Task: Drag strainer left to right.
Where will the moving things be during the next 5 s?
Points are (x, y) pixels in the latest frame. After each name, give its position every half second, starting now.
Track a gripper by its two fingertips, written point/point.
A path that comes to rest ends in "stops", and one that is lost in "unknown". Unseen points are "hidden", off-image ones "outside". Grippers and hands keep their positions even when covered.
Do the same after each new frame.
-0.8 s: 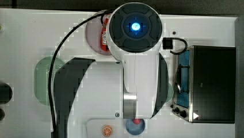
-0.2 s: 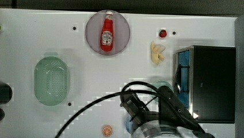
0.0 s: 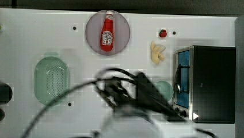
green oval strainer: (52, 81) (52, 81) (52, 81) (54, 81) (58, 81) (69, 81) (88, 80) (107, 79) (119, 80) (130, 81) (133, 81)
gripper: (138, 110)/(116, 84) (69, 94)/(56, 76) (50, 104)/(45, 87) (56, 89)/(55, 73) (70, 91)/(71, 76) (75, 88)/(76, 73) (93, 87)/(95, 72) (116, 86)/(118, 71) (132, 87)/(133, 72) (138, 88)/(139, 73) (141, 94)/(139, 78)

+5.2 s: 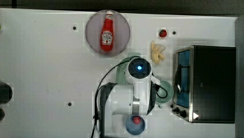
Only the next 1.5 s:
gripper: (138, 95)/(133, 78) (146, 89)/(130, 68) (161, 99)/(140, 74) (161, 95)/(141, 75)

